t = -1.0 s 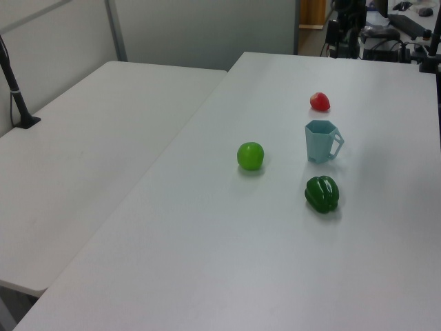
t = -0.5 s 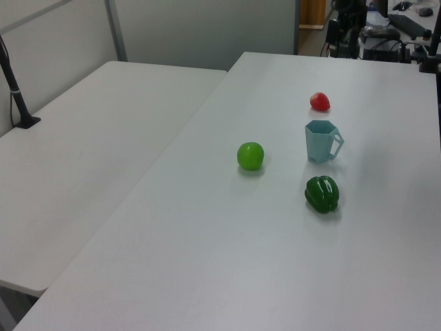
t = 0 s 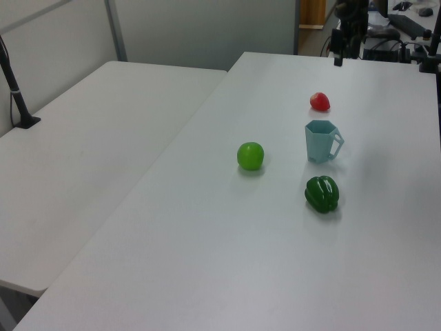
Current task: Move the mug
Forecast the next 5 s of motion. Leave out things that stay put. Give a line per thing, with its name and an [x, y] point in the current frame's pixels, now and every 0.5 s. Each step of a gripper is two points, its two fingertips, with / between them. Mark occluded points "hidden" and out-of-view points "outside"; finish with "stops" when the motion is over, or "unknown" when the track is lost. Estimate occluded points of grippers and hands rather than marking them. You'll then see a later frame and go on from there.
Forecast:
light blue mug: [322, 141] [322, 141] [322, 141] [322, 141] [322, 141] [322, 141] [319, 138] [308, 119] [281, 132] [274, 171] [271, 175]
gripper: [356, 54]/[339, 66] [362, 94]/[350, 108] [355, 122]/[341, 136] [354, 130]/[341, 143] [347, 138]/[333, 149] [342, 145]/[334, 152] [339, 146]/[335, 150] [329, 127]/[324, 130] [303, 134]/[298, 138] [297, 178]/[293, 183] [296, 176]/[286, 189]

